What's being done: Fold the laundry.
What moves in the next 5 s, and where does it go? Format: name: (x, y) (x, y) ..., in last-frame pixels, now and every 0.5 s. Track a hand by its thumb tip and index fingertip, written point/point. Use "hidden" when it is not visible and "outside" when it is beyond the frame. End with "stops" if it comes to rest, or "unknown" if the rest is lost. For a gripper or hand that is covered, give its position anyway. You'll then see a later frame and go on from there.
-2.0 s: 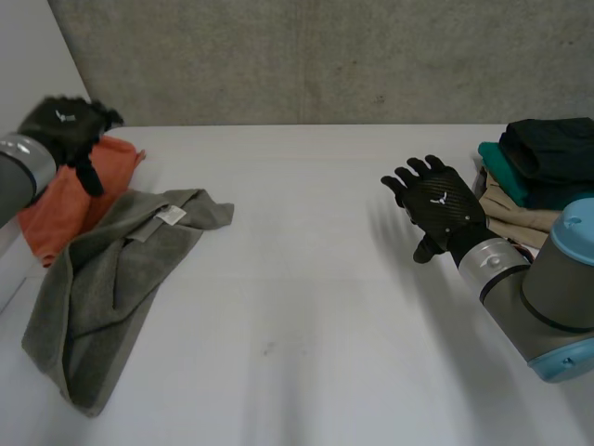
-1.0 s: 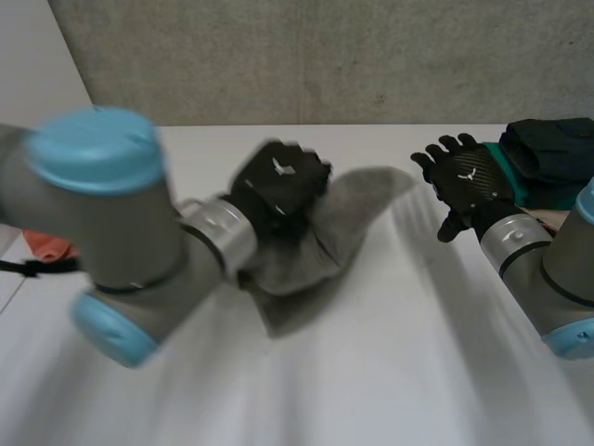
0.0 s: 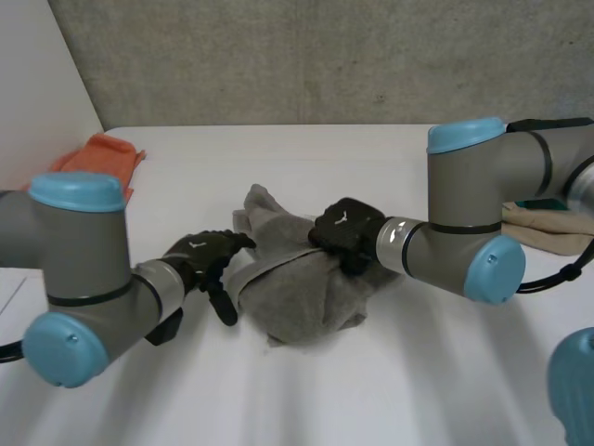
gray towel: (302, 274) (311, 139) (334, 269) (336, 262) (339, 256) (314, 174) (289, 93) (304, 156) (310, 226) (303, 228) (298, 225)
left robot hand: (231, 322)/(254, 245) (241, 63)/(244, 28) (259, 256)/(278, 203) (244, 269)/(269, 210) (229, 282)/(261, 217) (192, 167)/(214, 127) (154, 51)/(167, 36) (176, 156)/(190, 123) (170, 256)/(194, 198) (151, 277)/(179, 224) (152, 284)/(180, 232)
right robot hand: (345, 269)/(313, 242) (387, 139)/(367, 98) (396, 282)/(368, 216) (391, 222)/(370, 173) (385, 161)/(373, 130) (411, 115)/(399, 88) (436, 69)/(426, 45) (434, 173)/(408, 128) (454, 262)/(433, 210) (452, 287)/(430, 236) (430, 261)/(415, 232)

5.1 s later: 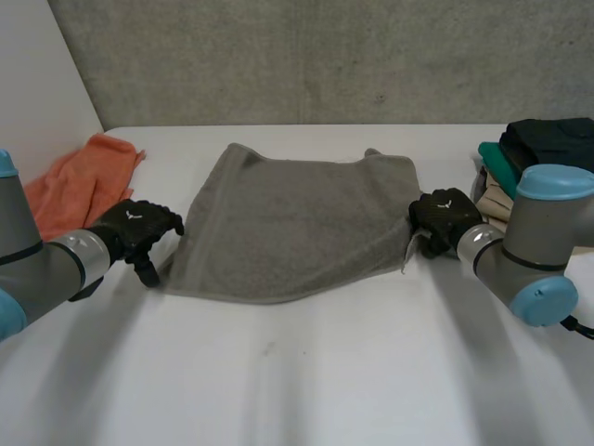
gray towel: (297, 225) (302, 216) (306, 226) (311, 223) (316, 253) (316, 177) (292, 130) (295, 190) (283, 181) (292, 167) (302, 223)
left robot hand: (152, 284)/(181, 232) (159, 297)/(189, 251) (174, 291)/(195, 260) (180, 267)/(200, 243) (148, 299)/(182, 265) (148, 100)/(162, 79) (128, 124)/(134, 107) (152, 224)/(167, 185) (177, 274)/(201, 207) (170, 249)/(175, 228) (106, 181)/(114, 161)
right robot hand: (425, 253)/(413, 230) (452, 203)/(442, 183) (453, 237)/(440, 219) (457, 253)/(443, 232) (492, 314)/(455, 283) (455, 135)/(448, 107) (430, 156)/(416, 130) (409, 196)/(389, 167) (374, 132)/(360, 102) (353, 35)/(343, 11) (461, 197)/(445, 174)

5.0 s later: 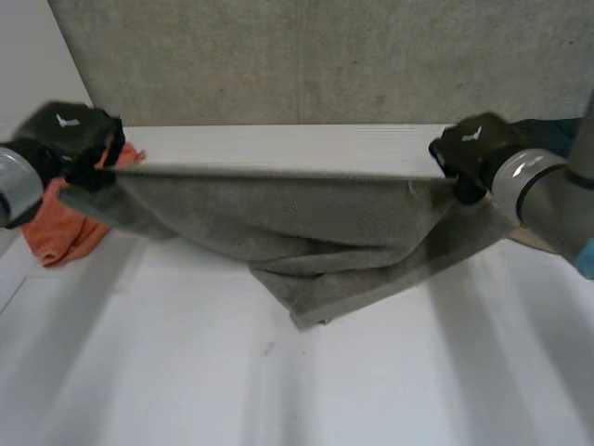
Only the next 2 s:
gray towel: (302, 223) (298, 72) (297, 94) (297, 158) (297, 223)
left robot hand: (106, 181)/(114, 161) outside outside outside (95, 286)/(127, 249)
right robot hand: (461, 197)/(445, 174) outside outside outside (495, 280)/(481, 260)

